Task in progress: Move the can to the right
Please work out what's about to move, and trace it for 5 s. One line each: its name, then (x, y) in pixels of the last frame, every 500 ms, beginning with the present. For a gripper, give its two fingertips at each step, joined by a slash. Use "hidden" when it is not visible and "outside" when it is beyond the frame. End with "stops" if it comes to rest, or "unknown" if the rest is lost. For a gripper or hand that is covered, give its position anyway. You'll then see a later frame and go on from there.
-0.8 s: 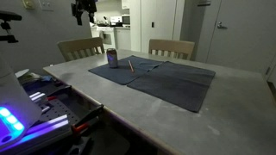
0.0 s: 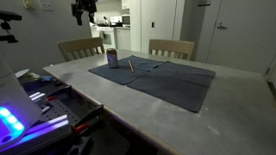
gripper: (92, 22)/(81, 25) (92, 22)/(81, 25) (91, 22)/(80, 25) (97, 17)/(85, 22) (117, 21)/(104, 24) (117, 33)/(105, 33) (117, 41)/(105, 40) (117, 47)/(105, 45) (116, 51)/(105, 49) (116, 54)/(105, 52) (116, 54)/(105, 52)

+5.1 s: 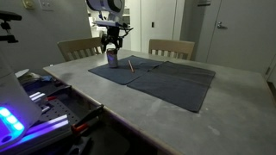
silver and red soda can: (112, 58) (112, 58) (112, 58) (111, 58) (112, 58) (115, 55) (122, 51) (129, 54) (140, 63) (147, 68) (147, 70)
gripper: (116, 54)/(105, 52) (115, 53)/(106, 51) (115, 52)/(106, 50) (115, 51)/(108, 49) (115, 50)/(108, 49) (118, 47)/(111, 46) (125, 42)/(118, 42) (131, 43)/(125, 43) (142, 52)/(135, 51) (150, 57)/(143, 55) (150, 59)/(143, 57)

